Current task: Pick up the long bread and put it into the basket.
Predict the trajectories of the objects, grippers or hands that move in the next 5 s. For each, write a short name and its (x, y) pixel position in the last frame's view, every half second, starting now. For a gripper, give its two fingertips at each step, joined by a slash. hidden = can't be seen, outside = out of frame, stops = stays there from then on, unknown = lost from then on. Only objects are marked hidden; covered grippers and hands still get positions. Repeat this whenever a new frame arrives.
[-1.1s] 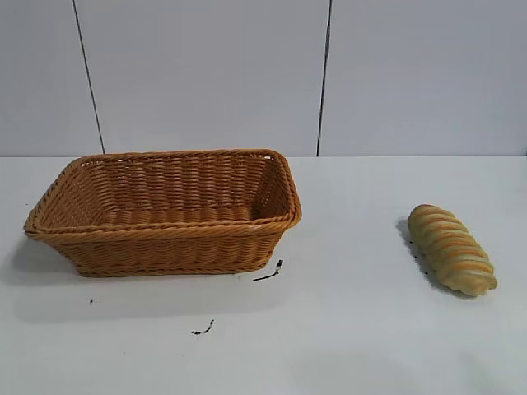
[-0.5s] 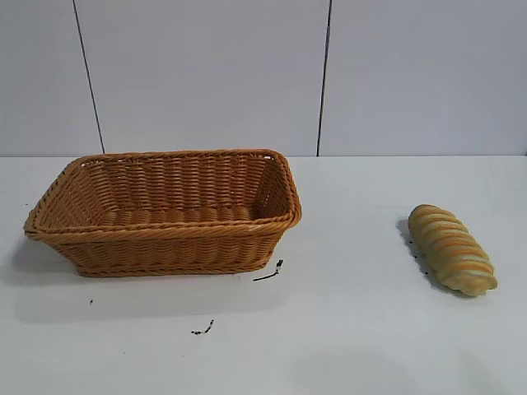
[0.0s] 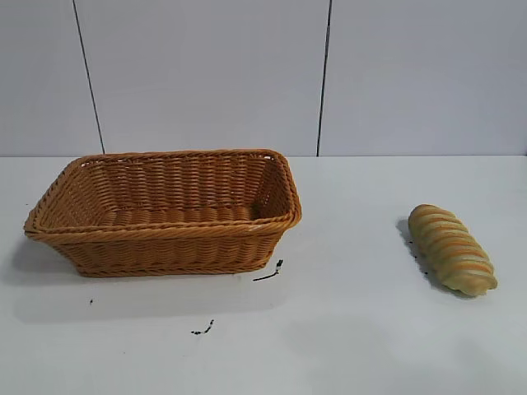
long striped bread: (451, 250) (451, 250) (451, 250) (451, 250) (451, 250) (449, 210) (443, 118) (392, 87) (284, 132) (175, 177) (156, 216)
black robot gripper: outside outside (460, 181)/(525, 179) (419, 199)/(499, 197) (423, 233)/(486, 228) (425, 211)/(475, 204) (424, 120)/(466, 109) (379, 90)/(412, 78) (278, 140)/(299, 128) (177, 190)/(186, 178) (158, 207)/(174, 188)

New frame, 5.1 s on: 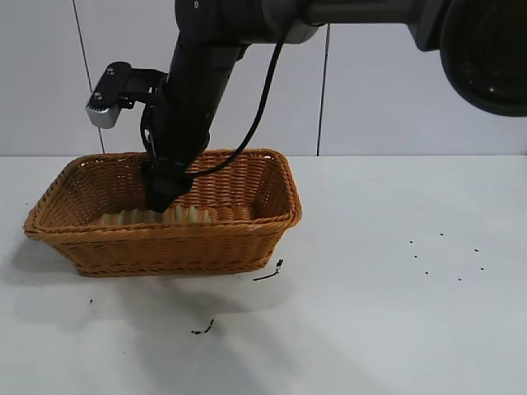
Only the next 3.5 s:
black robot gripper: (156, 211)/(175, 189) (174, 115)/(227, 101) (315, 94)/(371, 88) (418, 91)/(477, 90) outside outside outside outside

